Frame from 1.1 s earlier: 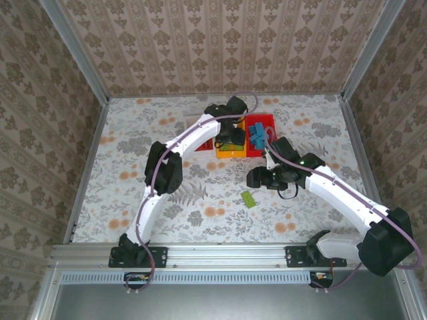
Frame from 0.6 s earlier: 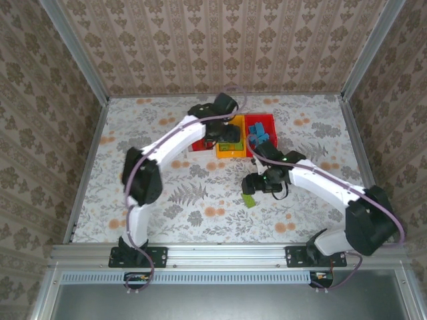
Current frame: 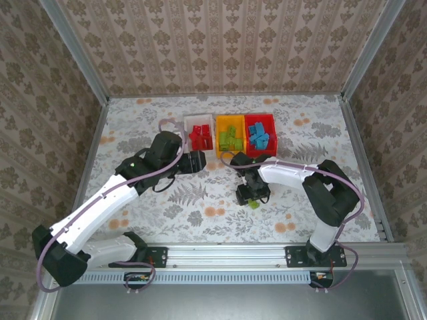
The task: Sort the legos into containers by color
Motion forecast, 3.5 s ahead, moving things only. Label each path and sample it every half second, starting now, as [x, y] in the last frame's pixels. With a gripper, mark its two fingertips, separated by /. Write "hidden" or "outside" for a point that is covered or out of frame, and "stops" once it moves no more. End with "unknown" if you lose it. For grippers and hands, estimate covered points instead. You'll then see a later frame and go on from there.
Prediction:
green lego brick: [252, 201] [252, 202] [235, 149] [228, 137] [225, 133] stops
robot's left gripper: [185, 160]/[202, 158] [182, 164]/[199, 162] [191, 146]/[208, 145] [196, 140]/[213, 140] [184, 143]/[202, 142] [142, 162]/[166, 153] [122, 173]/[146, 171] [126, 155]/[149, 153]
robot's right gripper: [244, 202]/[258, 198] [247, 199]/[254, 197] [231, 143]/[237, 142] [226, 120]/[234, 121] [231, 130]/[245, 130] [275, 145]/[302, 146] [296, 165]/[321, 167] [293, 150]/[316, 153]

